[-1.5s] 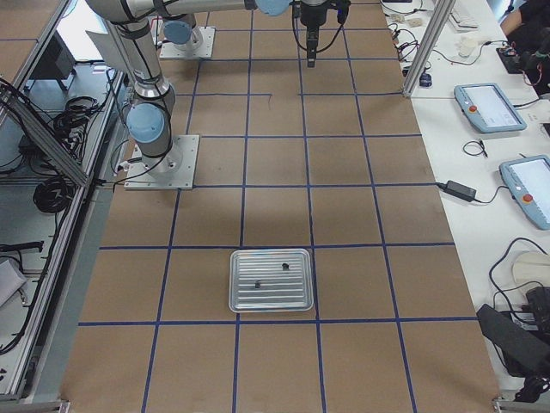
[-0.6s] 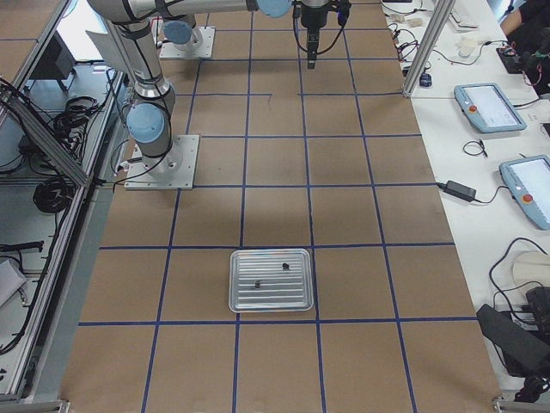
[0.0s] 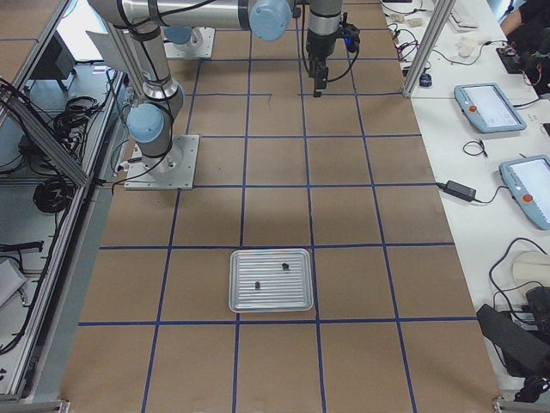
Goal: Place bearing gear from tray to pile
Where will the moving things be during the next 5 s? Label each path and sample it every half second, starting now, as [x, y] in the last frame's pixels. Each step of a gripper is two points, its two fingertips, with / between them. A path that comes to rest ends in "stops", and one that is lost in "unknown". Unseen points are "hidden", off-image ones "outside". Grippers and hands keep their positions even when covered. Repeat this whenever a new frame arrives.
small black bearing gear: [285, 267] [285, 267] [285, 267] [285, 267] [285, 267] [285, 267] hidden hidden hidden [303, 227] [315, 161]
robot's right gripper: [313, 77]/[317, 96] [311, 155]/[322, 179] [305, 220]/[320, 245] [298, 247]/[315, 269] [287, 253]/[303, 273] [283, 255]/[299, 273] [276, 259]/[289, 273] [279, 266]/[284, 272] [281, 263]/[286, 269] [294, 221]/[299, 226] [315, 149]/[319, 154]

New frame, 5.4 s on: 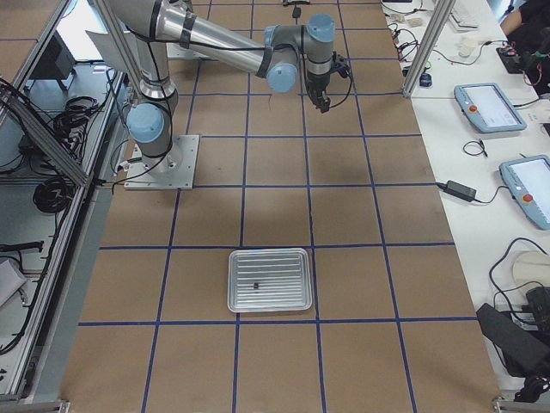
small black bearing gear: [323, 111] [305, 91] [299, 88] [294, 87] [290, 86] [290, 85] [290, 84] hidden hidden hidden hidden
robot's left gripper: outside outside outside outside outside [291, 4]/[296, 16] [286, 49]/[293, 60] [283, 70]/[289, 81] [287, 77]/[291, 89] stops
robot's right gripper: [316, 106]/[319, 111] [302, 84]/[303, 89] [293, 83]/[294, 87] [294, 79]/[295, 89] [308, 82]/[313, 98] [312, 129]/[321, 148] [285, 204]/[298, 227] [263, 268]/[279, 288] [256, 277]/[273, 296] [251, 277]/[267, 295] [252, 279]/[263, 291]

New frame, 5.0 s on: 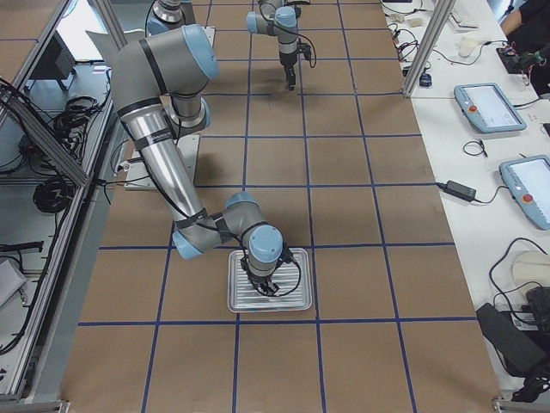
small black bearing gear: hidden hidden [266, 256] [280, 194] [293, 132] [298, 100] [296, 90] stops
robot's left gripper: [289, 77]/[292, 86] [291, 79]/[292, 83] [294, 60]/[295, 64] [295, 18]/[295, 22] [284, 3]/[283, 6] [282, 3]/[281, 6] [286, 5]/[286, 8] outside/[286, 7] outside/[293, 8] [299, 22]/[303, 30] [292, 55]/[298, 65]
robot's right gripper: [251, 278]/[263, 291] [256, 283]/[259, 287] [267, 256]/[270, 259] [288, 183]/[290, 186] [299, 120]/[301, 123] [298, 91]/[299, 93] [297, 84]/[297, 86] [297, 81]/[298, 87] [305, 70]/[307, 84] [300, 54]/[301, 70] [303, 42]/[304, 59]

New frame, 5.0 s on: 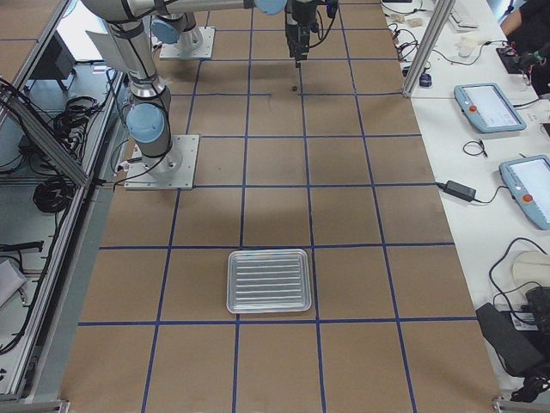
robot's left gripper: [293, 53]/[298, 63] [292, 70]/[297, 81] [290, 76]/[295, 88] [293, 81]/[296, 89] [297, 80]/[298, 84] [300, 39]/[301, 43] [293, 4]/[293, 7] [285, 4]/[284, 6] [285, 7]/[285, 10] stops

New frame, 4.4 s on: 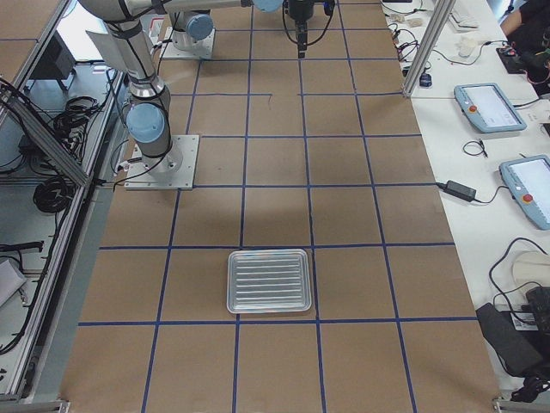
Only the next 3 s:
robot's left gripper: [288, 7]/[287, 9] [289, 8]/[289, 11] outside/[293, 5] outside outside stops

